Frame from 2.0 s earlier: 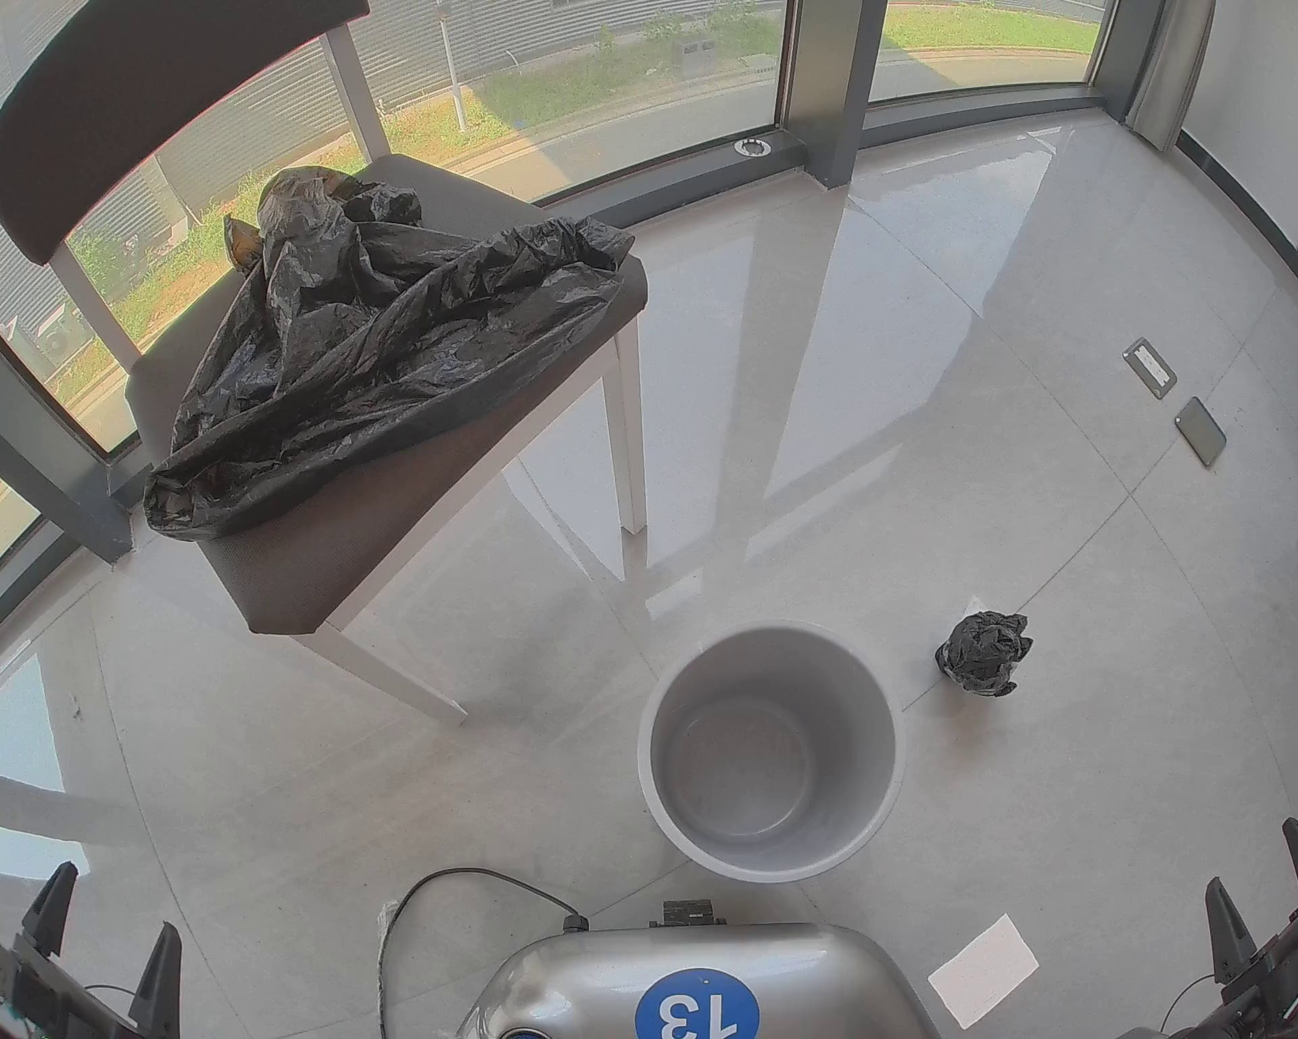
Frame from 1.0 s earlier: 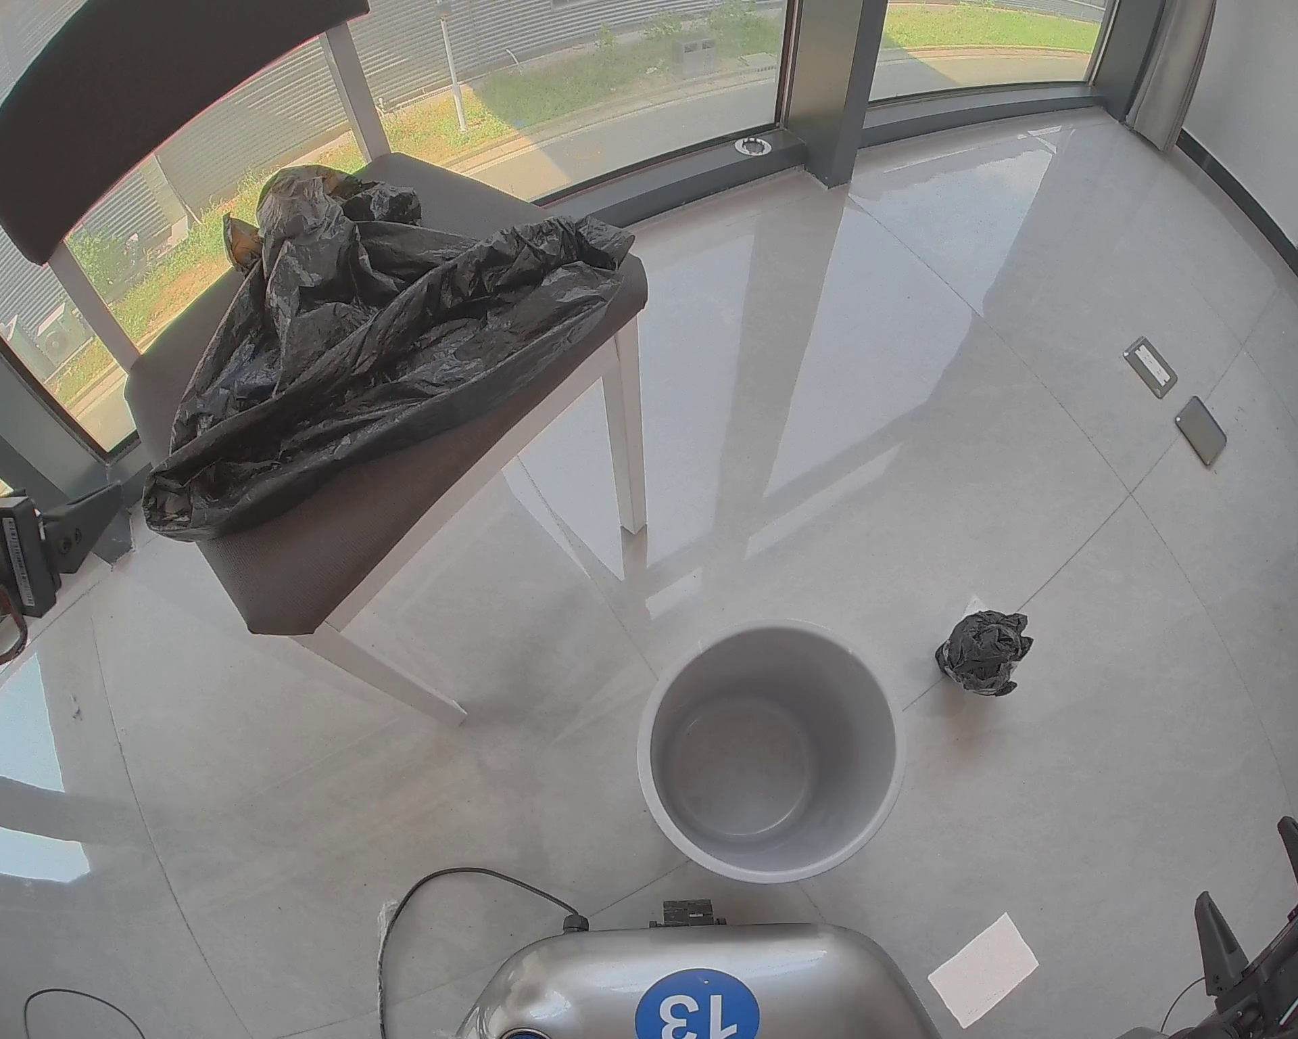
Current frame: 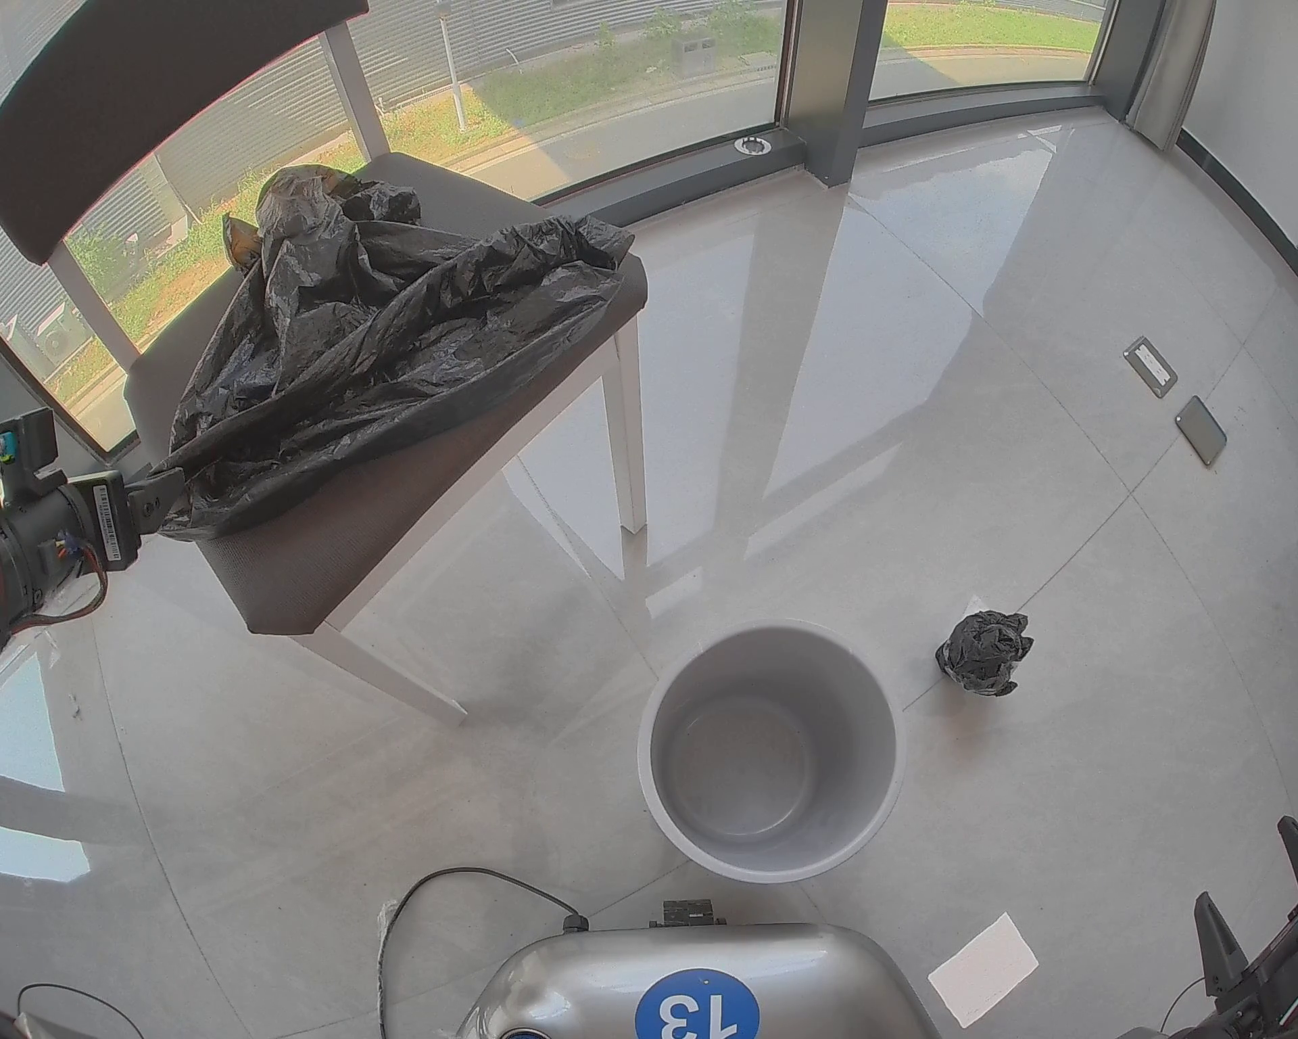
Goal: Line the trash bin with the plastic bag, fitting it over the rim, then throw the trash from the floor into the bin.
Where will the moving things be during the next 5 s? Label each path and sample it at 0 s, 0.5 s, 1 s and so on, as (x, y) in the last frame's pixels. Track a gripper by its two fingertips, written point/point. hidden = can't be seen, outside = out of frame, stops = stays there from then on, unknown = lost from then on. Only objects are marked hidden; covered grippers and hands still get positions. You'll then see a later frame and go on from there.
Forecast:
black plastic bag: (373, 345) (373, 345) (375, 345) (391, 339) (442, 335) (510, 303) (551, 287) (564, 320) (563, 304) (602, 303) (661, 392)
robot's left gripper: (82, 492)/(178, 481) (109, 491)/(203, 475) (167, 486)/(171, 485) (157, 450)/(161, 450) (245, 452)/(250, 452) (364, 312)/(370, 312) (404, 226)/(410, 226) (439, 176)/(445, 176) (448, 97)/(454, 96) (534, 39)/(541, 38) (679, 313)/(685, 315)
robot's right gripper: (1208, 890)/(1283, 822) (1208, 891)/(1283, 822) (1208, 891)/(1283, 822) (1209, 890)/(1283, 823) (1210, 889)/(1282, 824) (1204, 897)/(1279, 825) (1235, 874)/(1285, 786) (1230, 853)/(1278, 764) (1244, 824)/(1287, 735) (1205, 832)/(1242, 727) (1145, 786)/(1190, 694)

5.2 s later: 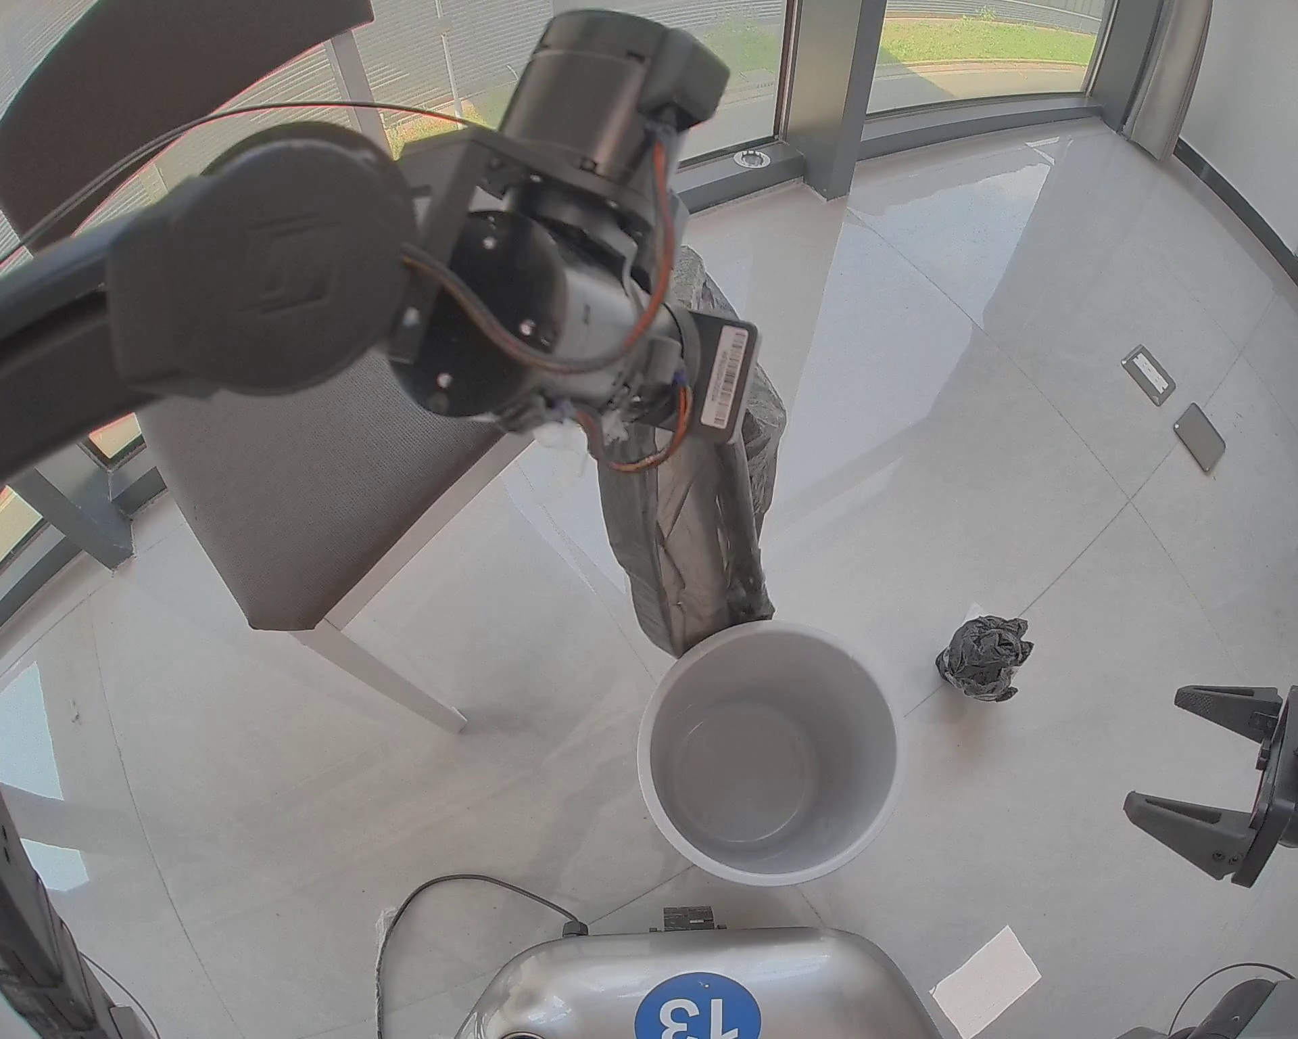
black plastic bag: (685, 436) (659, 423) (672, 412) (703, 371) (697, 339) (670, 330) (648, 315) (637, 290) (643, 276) (650, 280) (662, 280)
robot's left gripper: (676, 365)/(682, 366) (630, 281)/(637, 281) (673, 241)/(681, 241) (704, 91)/(713, 89) (684, 59)/(693, 57) (644, 58)/(652, 56) (599, 16)/(607, 13) outside outside stops
robot's right gripper: (1135, 793)/(1181, 698) (1117, 837)/(1168, 728) (1093, 895)/(1149, 773) (1077, 880)/(1136, 754) (1003, 739)/(1059, 613) (814, 708)/(876, 575) (720, 669)/(788, 546) (671, 599)/(746, 490) (660, 557)/(743, 458) (664, 508)/(756, 418) (711, 471)/(718, 464)

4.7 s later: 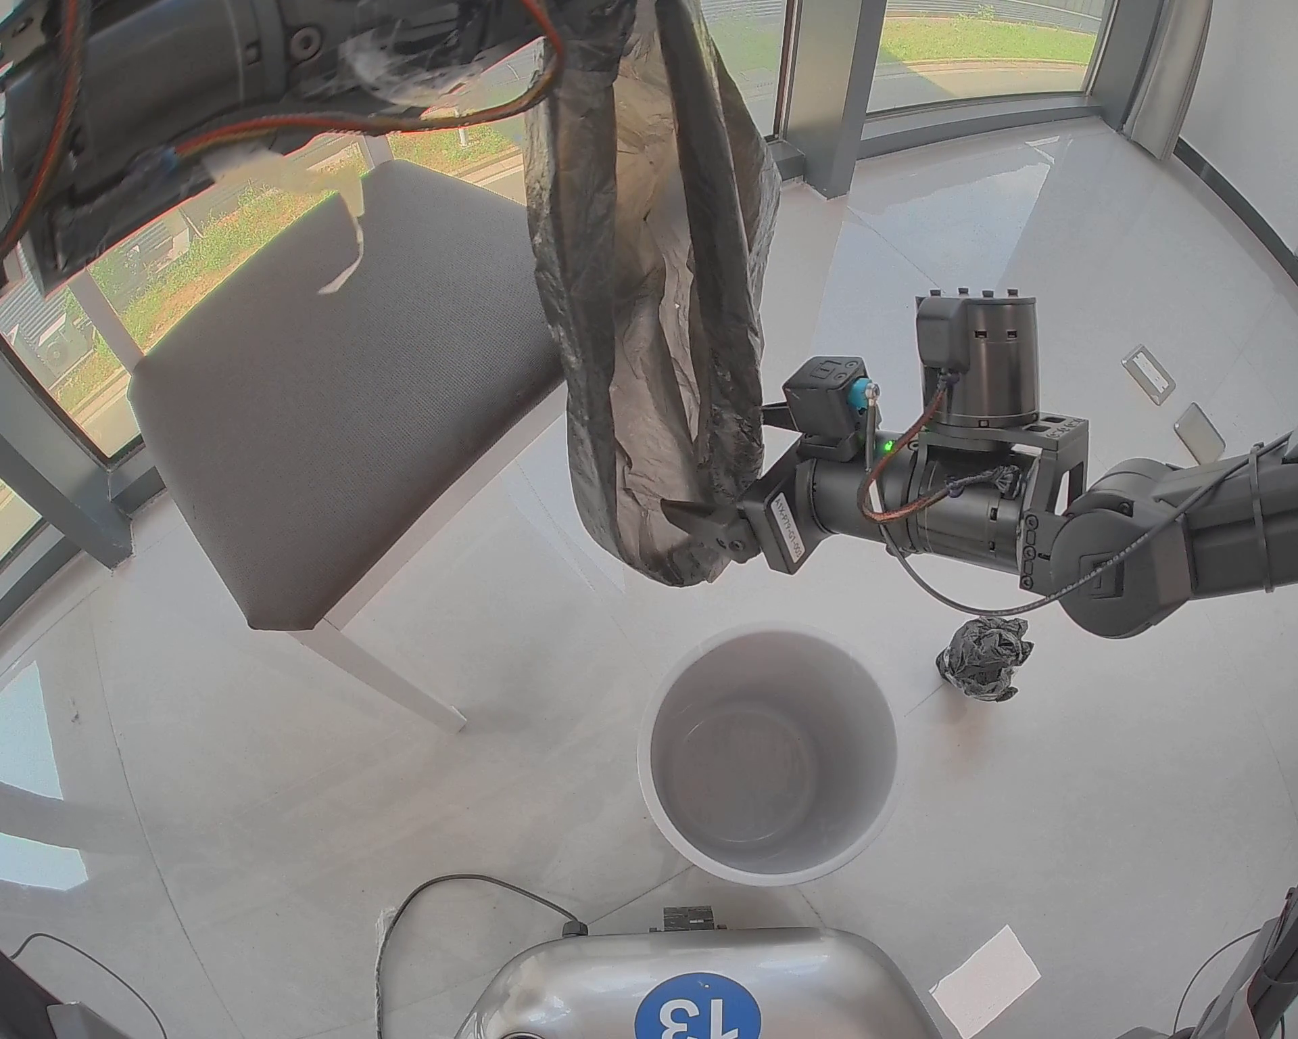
black plastic bag: (651, 280) (669, 280) (718, 480) (755, 641) (723, 651) (780, 699) (831, 763) (834, 743) (802, 731) (833, 760) (850, 773)
robot's left gripper: outside outside (681, 146)/(690, 144) (704, 400)/(713, 400) (686, 433)/(694, 434) (823, 486)/(832, 488) (882, 561)/(891, 562) (856, 537)/(865, 537) (828, 495)/(839, 495) (980, 591)/(988, 590) (840, 635)/(847, 634)
robot's right gripper: (667, 503)/(755, 420) (716, 492)/(720, 488) (800, 682)/(804, 677) (808, 840)/(811, 834) (735, 850)/(737, 844) (755, 880)/(758, 875) (834, 946)/(836, 941) (854, 934)/(857, 928) (790, 933)/(792, 927) (856, 943)/(858, 938) (902, 933)/(905, 928)

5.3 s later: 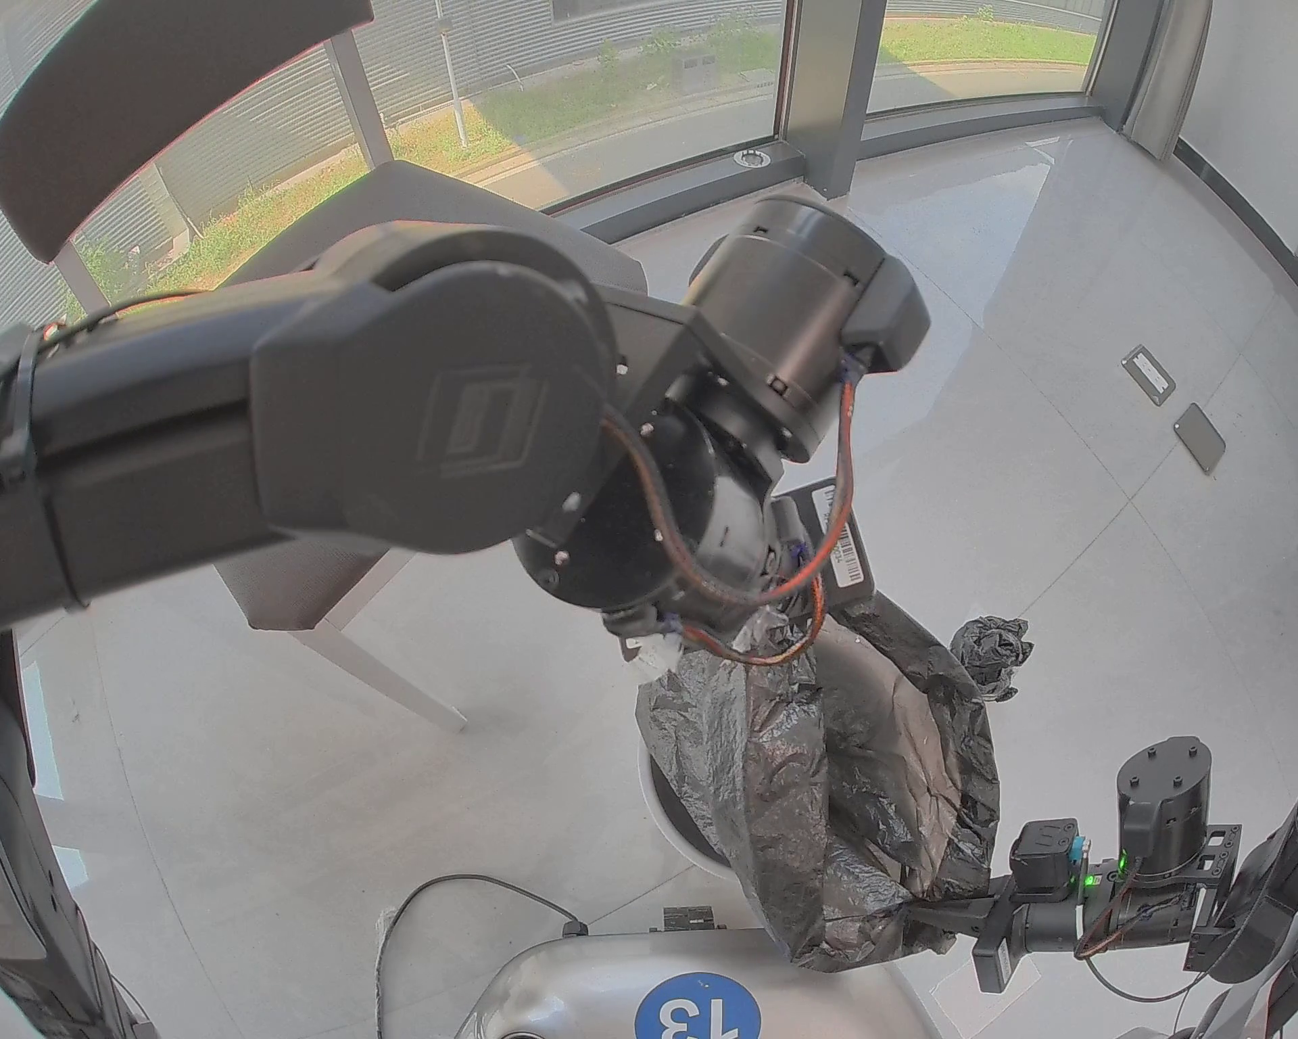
black plastic bag: (831, 761) (844, 729) (880, 731) (899, 737) (919, 744) (934, 755) (928, 777) (924, 767) (920, 757) (927, 752) (982, 758)
robot's left gripper: (779, 601)/(786, 599) (828, 584)/(835, 581) (874, 651)/(881, 648) (856, 685)/(864, 682) (858, 699)/(866, 697) (886, 729)/(892, 726) (874, 806)/(880, 803) (866, 740)/(873, 738) (967, 606)/(974, 605) (967, 674)/(974, 673) (963, 645)/(971, 644)
robot's right gripper: (909, 907)/(912, 903) (938, 860)/(941, 856) (968, 813)/(971, 809) (1015, 771)/(1018, 768) (1025, 797)/(1029, 793) (1039, 786)/(1043, 782) (1044, 782)/(1047, 778) (1047, 792)/(1050, 789) (1049, 798)/(1053, 795) (1057, 771)/(1060, 767) (1097, 826)/(1100, 822)

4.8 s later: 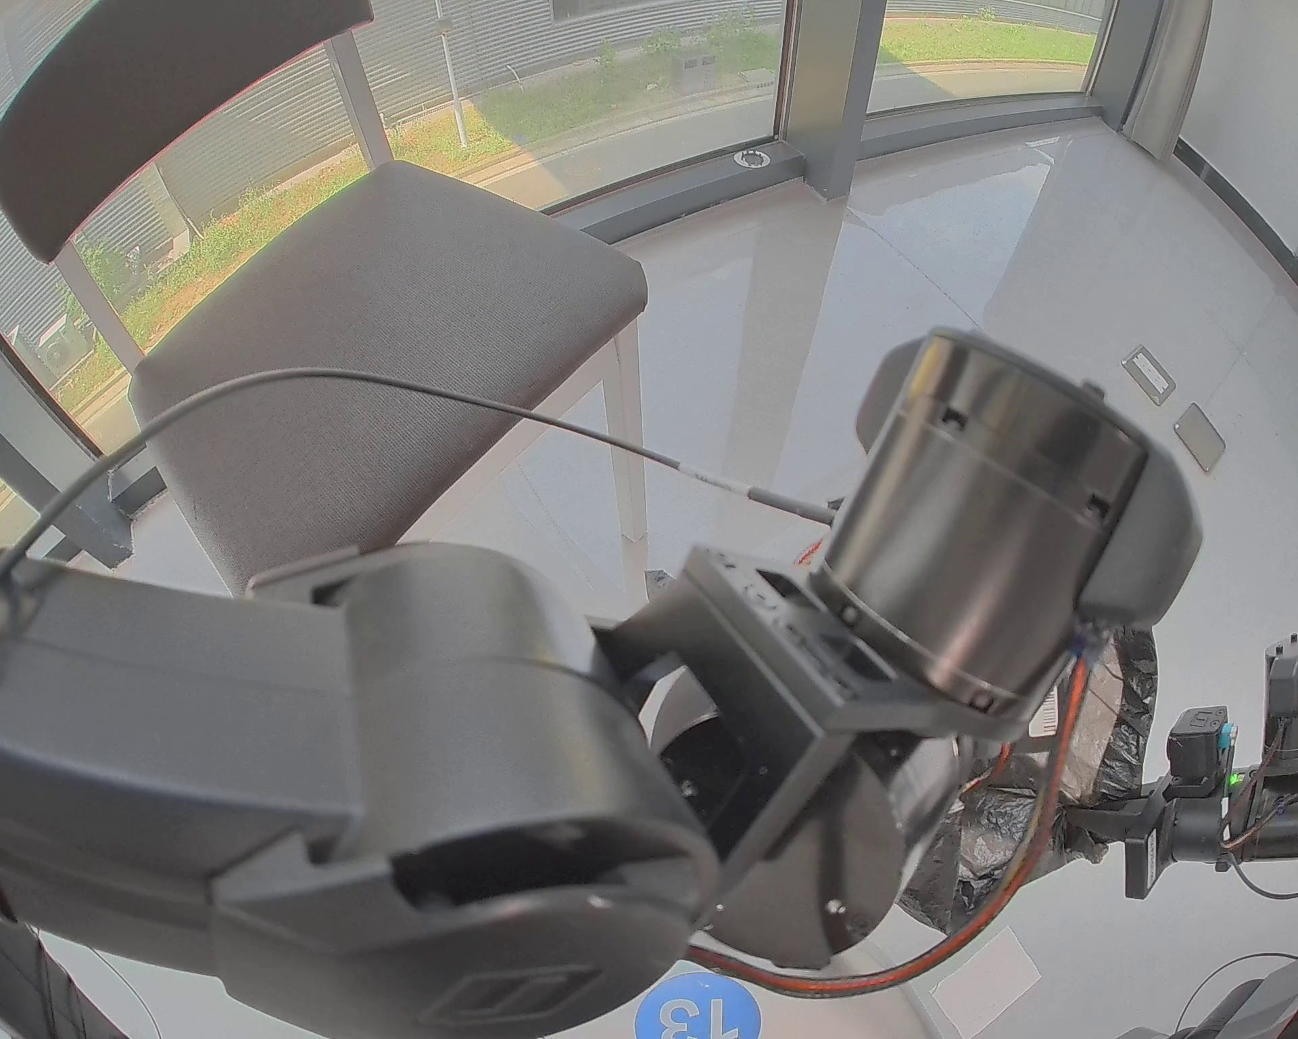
black plastic bag: (957, 761) (1020, 753) (1018, 757) (1014, 785) (985, 789) (953, 776) (913, 779) (852, 769) (807, 749) (814, 735) (765, 719)
robot's left gripper: (965, 642)/(973, 641) (963, 667)/(971, 665) (896, 690)/(903, 688) (913, 759)/(921, 758) (887, 807)/(894, 805) (801, 756)/(807, 754) (721, 770)/(727, 768) (634, 773)/(640, 771) (599, 726)/(605, 724) (701, 693)/(707, 691) (556, 709)/(562, 706)
robot's right gripper: (1071, 811)/(1075, 807) (1139, 771)/(1142, 767) (1143, 762)/(1146, 758) (1122, 773)/(1124, 769) (1109, 749)/(1112, 744) (1106, 752)/(1109, 748) (1076, 724)/(1079, 720) (1000, 688)/(1003, 683) (951, 686)/(953, 682) (987, 670)/(990, 667) (872, 640)/(876, 636)

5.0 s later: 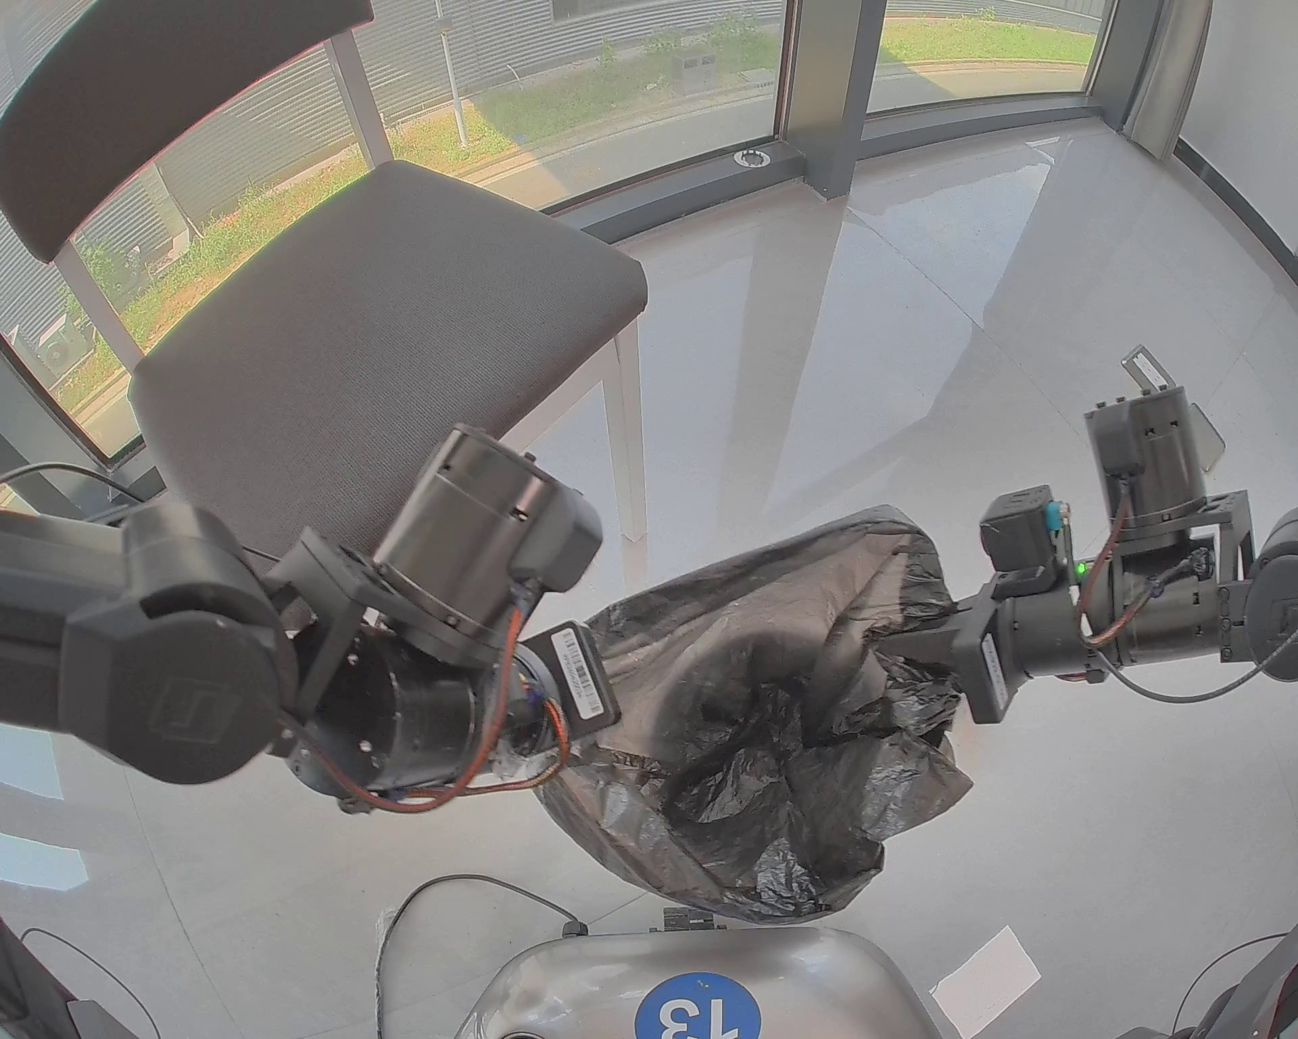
black plastic bag: (765, 720) (769, 701) (805, 689) (828, 689) (812, 696) (802, 701) (793, 706) (784, 711) (778, 717) (777, 730) (777, 735)
robot's left gripper: (563, 712)/(569, 710) (541, 681)/(547, 678) (667, 650)/(672, 647) (645, 660)/(650, 658) (649, 656)/(654, 654) (622, 693)/(627, 693) (634, 680)/(640, 679) (635, 689)/(640, 688) (607, 681)/(612, 681) (565, 684)/(639, 671) (549, 685)/(677, 668)
robot's right gripper: (882, 640)/(885, 637) (831, 658)/(834, 654) (944, 619)/(947, 616) (928, 633)/(931, 630) (938, 654)/(940, 651) (910, 652)/(913, 649) (929, 645)/(932, 642) (901, 667)/(957, 607) (923, 647)/(980, 576) (929, 654)/(985, 578) (940, 696)/(995, 614)

